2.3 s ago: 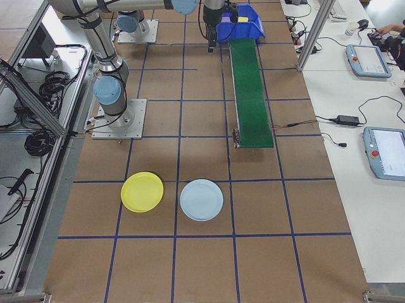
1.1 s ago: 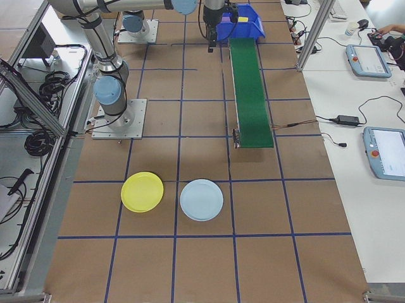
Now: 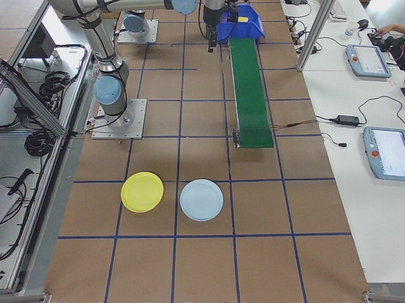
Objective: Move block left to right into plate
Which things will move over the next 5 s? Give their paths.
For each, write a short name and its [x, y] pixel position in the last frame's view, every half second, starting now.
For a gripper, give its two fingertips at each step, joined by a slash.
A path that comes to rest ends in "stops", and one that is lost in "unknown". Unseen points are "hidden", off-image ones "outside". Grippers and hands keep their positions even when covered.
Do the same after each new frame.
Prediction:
purple block: [226, 20] hidden hidden hidden hidden hidden hidden hidden [236, 4] [244, 2] [246, 21]
robot's left gripper: [231, 14]/[230, 22] [230, 14]/[230, 22] [230, 12]/[229, 20] [228, 14]/[228, 22] [227, 16]/[227, 24] [226, 17]/[226, 25] [225, 24]/[225, 25] [229, 21]/[229, 21] [236, 3]/[236, 3] outside [246, 21]/[246, 22]

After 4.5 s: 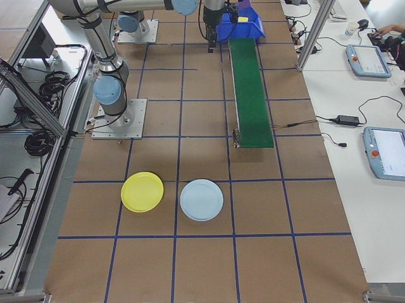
purple block: [244, 2] [246, 23] [245, 33] [244, 42] [245, 45] [245, 48] [246, 51] [246, 55] [247, 59] [247, 62] [248, 66]
yellow block: [242, 21] [242, 21] [242, 21] [242, 21] [242, 21] [242, 21] [242, 21] [242, 21] [242, 21] [244, 16] [247, 9]
robot's left gripper: outside [246, 22]/[246, 23] [244, 27]/[243, 34] [246, 25]/[245, 32] [249, 8]/[249, 16] outside/[250, 4] [251, 7]/[252, 14] [252, 14]/[249, 21] [247, 19]/[245, 26] [244, 26]/[244, 27] [248, 18]/[248, 19]

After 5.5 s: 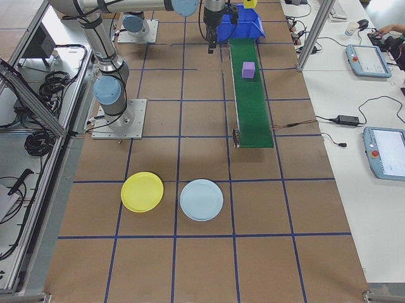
purple block: [248, 70] [249, 74] [249, 78] [251, 83] [251, 88] [251, 92] [252, 96] [252, 101] [253, 106] [254, 111] [254, 116]
yellow block: [250, 2] [249, 16] [249, 30] hidden hidden [249, 49] [249, 51] [249, 55] [250, 59] [251, 63] [252, 67]
robot's left gripper: outside [251, 12]/[251, 13] [250, 24]/[248, 31] [250, 25]/[248, 31] [240, 1]/[239, 10] outside stops
robot's right gripper: [209, 39]/[211, 53] [211, 40]/[213, 54] [222, 58]/[222, 72] [243, 83]/[243, 98] [246, 94]/[247, 111] [252, 97]/[253, 114] [255, 99]/[255, 117] [256, 99]/[257, 117] [257, 100]/[257, 118] [258, 101]/[258, 119] [260, 103]/[260, 121]

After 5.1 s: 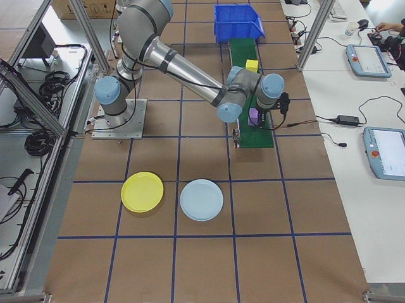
purple block: [254, 117] [247, 130] [241, 144] [231, 160] [209, 186] [203, 197] [204, 202] stops
yellow block: [252, 68] [253, 72] [253, 76] [254, 80] [254, 85] [255, 90] [256, 93] hidden hidden hidden [258, 116]
robot's right gripper: [261, 105]/[260, 122] [258, 121]/[258, 125] [256, 129]/[257, 133] [229, 158]/[229, 163] [207, 180]/[208, 192] [202, 184]/[204, 205] [228, 164]/[230, 184] [250, 125]/[253, 143] [260, 106]/[258, 124] [265, 103]/[261, 121] [267, 104]/[263, 121]

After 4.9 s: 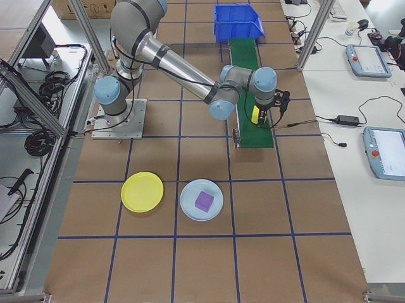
yellow block: [258, 116] [258, 122] [258, 128] [232, 144] [192, 164] [160, 179] [147, 184] stops
robot's right gripper: [267, 103]/[263, 121] [266, 114]/[265, 123] [264, 127]/[264, 131] [246, 137]/[246, 141] [196, 163]/[197, 167] [158, 176]/[157, 184] [151, 174]/[146, 194] [157, 172]/[151, 192] [191, 133]/[186, 150] [214, 82]/[212, 97] [215, 41]/[214, 54]

